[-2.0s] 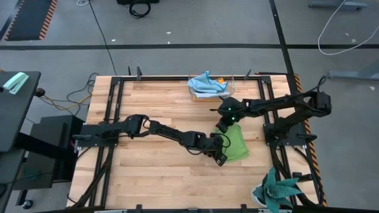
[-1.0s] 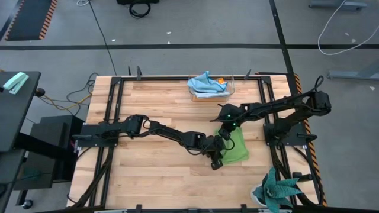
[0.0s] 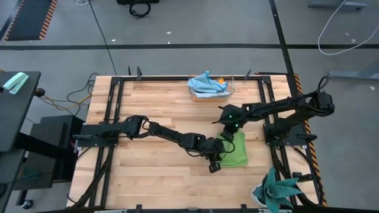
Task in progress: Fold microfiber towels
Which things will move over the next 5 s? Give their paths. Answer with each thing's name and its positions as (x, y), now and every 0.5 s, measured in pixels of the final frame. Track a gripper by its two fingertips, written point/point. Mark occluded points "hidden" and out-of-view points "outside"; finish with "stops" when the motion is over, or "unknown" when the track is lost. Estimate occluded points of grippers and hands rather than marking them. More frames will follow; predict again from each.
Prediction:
robot's left gripper: (219, 160)/(219, 160) (219, 159)/(219, 160) (219, 159)/(219, 160) (219, 160)/(219, 160) (219, 162)/(219, 162) (218, 163)/(218, 164) (218, 161)/(219, 162) (218, 161)/(219, 162) (217, 161)/(217, 162) (209, 153)/(209, 154) (213, 154)/(214, 156)
robot's right gripper: (221, 135)/(221, 135) (222, 140)/(222, 140) (219, 136)/(219, 136) (217, 135)/(217, 135) (213, 131)/(213, 131) (214, 126)/(214, 126) (222, 123)/(222, 123) (229, 135)/(230, 134) stops

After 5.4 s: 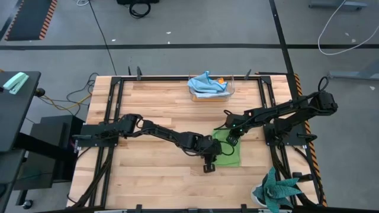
robot's left gripper: (216, 156)/(216, 159) (211, 144)/(212, 149) (212, 137)/(213, 141) (213, 132)/(214, 136) (212, 133)/(213, 137) (212, 135)/(212, 137) (213, 141)/(213, 141) (215, 136)/(215, 136) (216, 135)/(216, 135) (217, 132)/(217, 132) (217, 128)/(218, 129)
robot's right gripper: (230, 136)/(230, 136) (229, 135)/(229, 134) (234, 143)/(234, 143) (232, 151)/(232, 151) (231, 159)/(231, 159) stops

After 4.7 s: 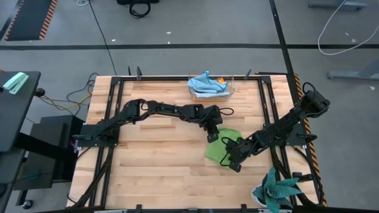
green microfiber towel: (223, 147) (223, 149) (224, 150) (224, 150) (224, 150) (224, 150) (223, 149) (224, 148) (228, 146) (230, 142) (230, 136)
robot's left gripper: (218, 132)/(218, 132) (217, 123)/(217, 123) (216, 131)/(216, 132) (208, 136)/(208, 137) (210, 144)/(211, 146) (207, 145)/(212, 147) (212, 146)/(217, 148) (216, 145)/(220, 147) (222, 142)/(222, 142) (225, 140)/(225, 140) (229, 133)/(229, 133)
robot's right gripper: (230, 159)/(230, 159) (230, 162)/(230, 162) (232, 163)/(232, 163) (231, 163)/(232, 163) (231, 164)/(231, 162) (230, 164)/(231, 161) (229, 162)/(230, 159) (229, 162)/(230, 159) (229, 159)/(230, 156) (236, 145)/(236, 143) (239, 135)/(239, 134)

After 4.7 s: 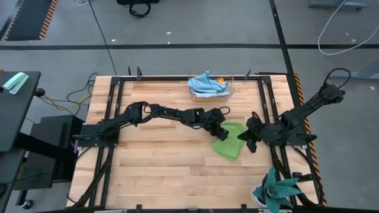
green microfiber towel: (230, 141) (230, 133) (229, 115) (228, 97) (226, 79) (217, 84) (209, 85) (208, 85) stops
clear bin with blue towels: (211, 88) (211, 88) (211, 88) (211, 88) (211, 88) (211, 88) (203, 88) stops
robot's left gripper: (226, 138)/(226, 138) (231, 128)/(231, 128) (237, 100)/(237, 100) (225, 68)/(226, 68) (225, 73)/(225, 73) (215, 81)/(215, 81) (205, 85)/(205, 85) (202, 87)/(204, 87) (200, 85)/(202, 84) (197, 86)/(200, 87) (196, 85)/(199, 85)
robot's right gripper: (238, 138)/(238, 137) (238, 134)/(239, 133) (240, 118)/(240, 118) (248, 107)/(248, 106) (249, 107)/(249, 106) (250, 105)/(250, 105) (250, 106)/(250, 105) (251, 107)/(251, 106) (251, 108)/(251, 108) (251, 111)/(251, 110) (247, 114)/(248, 114)

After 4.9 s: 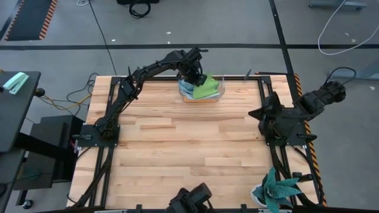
robot's left gripper: (196, 85)/(199, 85) (201, 82)/(203, 82) (202, 81)/(204, 82) (195, 83)/(201, 86) (189, 81)/(197, 83) (185, 75)/(193, 77) (182, 82)/(189, 88) (173, 80)/(179, 88) (157, 83)/(159, 95) (132, 83)/(128, 98) (139, 96)/(133, 111)
robot's right gripper: (248, 114)/(249, 113) (245, 117)/(246, 116) (245, 117)/(246, 116) (245, 117)/(246, 116) (246, 117)/(246, 116) (247, 117)/(247, 115) (248, 115)/(248, 114) (257, 100)/(257, 99) (261, 104)/(261, 103) (281, 88)/(281, 87) (277, 103)/(276, 102)

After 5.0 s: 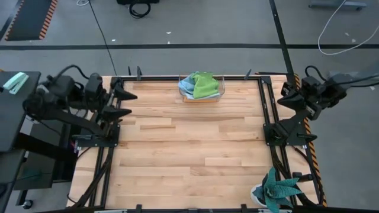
robot's left gripper: (139, 96)/(133, 111) (132, 104)/(125, 116) (130, 106)/(123, 118) (134, 110)/(127, 122) (128, 122)/(118, 133) (134, 127)/(125, 138) (134, 127)/(126, 138) (144, 124)/(139, 136) (151, 125)/(148, 135) stops
robot's right gripper: (277, 103)/(276, 102) (270, 110)/(269, 109) (270, 112)/(268, 112) (267, 116)/(265, 115) (263, 128)/(261, 127) (259, 131)/(257, 131) (247, 122)/(246, 121) (239, 108)/(239, 107) (238, 104)/(239, 103) stops

